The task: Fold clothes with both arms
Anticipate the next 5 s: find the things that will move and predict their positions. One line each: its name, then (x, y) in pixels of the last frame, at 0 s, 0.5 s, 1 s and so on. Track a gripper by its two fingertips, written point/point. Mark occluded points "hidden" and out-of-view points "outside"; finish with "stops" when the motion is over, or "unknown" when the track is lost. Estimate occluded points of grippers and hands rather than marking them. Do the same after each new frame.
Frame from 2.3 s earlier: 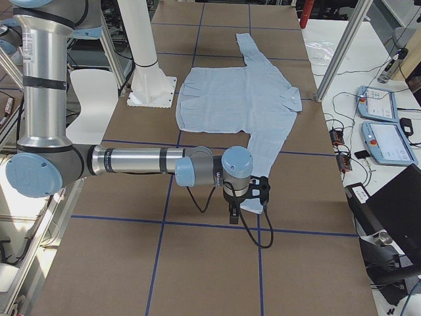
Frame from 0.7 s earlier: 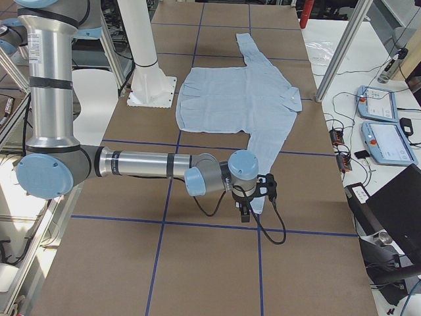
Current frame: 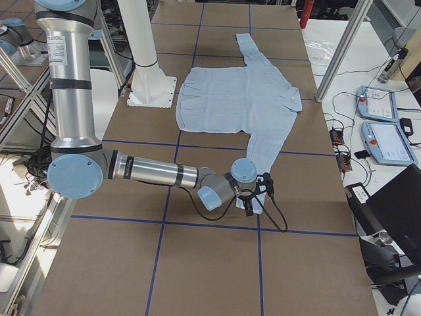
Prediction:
light blue long-sleeved shirt: (245, 108) (245, 108) (245, 108) (244, 107) (244, 107) (244, 106) (242, 103) (241, 100) stops
robot's right gripper: (244, 192)/(248, 211) (241, 194)/(245, 211) (241, 196)/(244, 208) (241, 197)/(243, 205) (246, 195)/(247, 198) (253, 173)/(253, 173) (260, 115)/(260, 115) (265, 73)/(265, 73) (269, 65)/(269, 66) (266, 66)/(266, 66) (260, 67)/(260, 67)

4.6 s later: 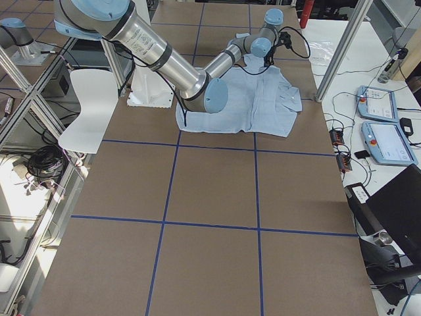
robot's left gripper: outside/(246, 1) outside/(246, 1) outside/(246, 1) outside/(247, 1) outside/(248, 1) (250, 3)/(250, 8) (246, 17)/(248, 21) (246, 24)/(248, 29) (246, 30)/(247, 35) stops
robot's right gripper: (265, 67)/(265, 67) (259, 67)/(259, 67) (255, 70)/(255, 70) (253, 71)/(253, 73) (251, 62)/(254, 71) (252, 63)/(254, 74) (254, 78)/(257, 89) (248, 93)/(252, 105) (245, 98)/(250, 111) stops

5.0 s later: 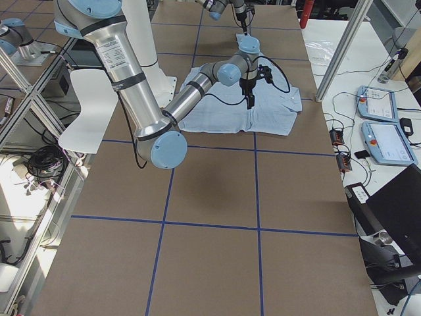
robot's left gripper: (245, 32)/(246, 35) (246, 34)/(246, 34) (246, 33)/(246, 35) (245, 31)/(246, 36) (246, 32)/(246, 36) (246, 32)/(246, 36) (246, 33)/(247, 36) (247, 34)/(247, 34) (251, 31)/(251, 31) (261, 29)/(261, 29) (265, 30)/(265, 30)
robot's right gripper: (244, 96)/(249, 109) (244, 96)/(249, 109) (244, 96)/(249, 109) (244, 96)/(248, 109) (244, 97)/(248, 109) (244, 97)/(248, 110) (243, 97)/(248, 110) (243, 97)/(248, 110) (242, 100)/(246, 113) (236, 107)/(240, 120) (232, 119)/(235, 134)

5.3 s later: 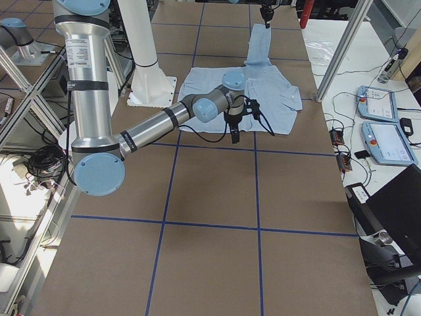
robot's left gripper: (267, 29)/(267, 29) (268, 28)/(269, 28) (269, 39)/(270, 39) (274, 54)/(274, 54) (268, 76)/(268, 76) (253, 100)/(253, 100) (244, 105)/(249, 107) (242, 95)/(249, 98) (231, 74)/(236, 79) (223, 54)/(226, 59) (222, 51)/(224, 56)
robot's right gripper: (231, 125)/(234, 141) (232, 131)/(235, 147) (233, 132)/(236, 148) (233, 132)/(236, 149) (233, 133)/(236, 150) (234, 134)/(237, 150) (235, 133)/(238, 149) (235, 125)/(237, 142) (224, 117)/(225, 132) (211, 113)/(211, 127) (198, 118)/(197, 130)

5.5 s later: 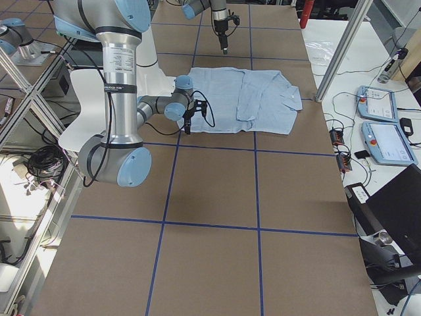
robot's left gripper: (223, 50)/(225, 55) (224, 50)/(226, 54) (225, 50)/(227, 54) (224, 51)/(227, 56) (213, 58)/(216, 63) (199, 64)/(201, 70) (196, 66)/(198, 70) (194, 67)/(195, 71) (193, 68)/(194, 72) (193, 70)/(194, 71) (194, 68)/(194, 68)
robot's right gripper: (189, 122)/(189, 134) (187, 127)/(187, 134) (186, 129)/(186, 133) (185, 128)/(185, 128) (186, 126)/(186, 126) (187, 126)/(187, 126) (187, 125)/(187, 125) (188, 125)/(188, 125) (188, 125)/(188, 125) stops

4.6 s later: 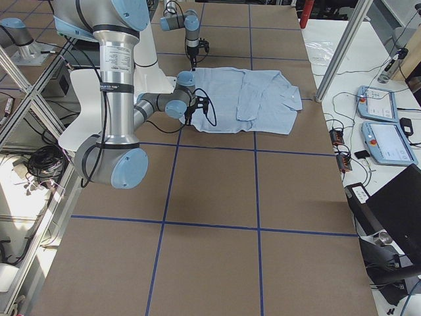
light blue long-sleeved shirt: (239, 100) (241, 99) (244, 98) (248, 97) (253, 96) (257, 97) (262, 98) (266, 99) stops
robot's left gripper: (194, 70)/(194, 71) (194, 68)/(194, 68) (195, 62)/(195, 62) (207, 53)/(207, 53) (216, 47)/(216, 47) (228, 48)/(228, 48) (250, 52)/(250, 52) (264, 59)/(264, 59) (271, 61)/(271, 61) (274, 62)/(274, 62) (275, 62)/(275, 62)
robot's right gripper: (189, 125)/(189, 125) (190, 122)/(190, 122) (195, 118)/(195, 118) (205, 111)/(205, 111) (222, 107)/(222, 107) (238, 100)/(238, 100) (256, 105)/(256, 105) (271, 110)/(271, 110) (278, 112)/(278, 112) (282, 112)/(282, 112) (283, 118)/(283, 118)

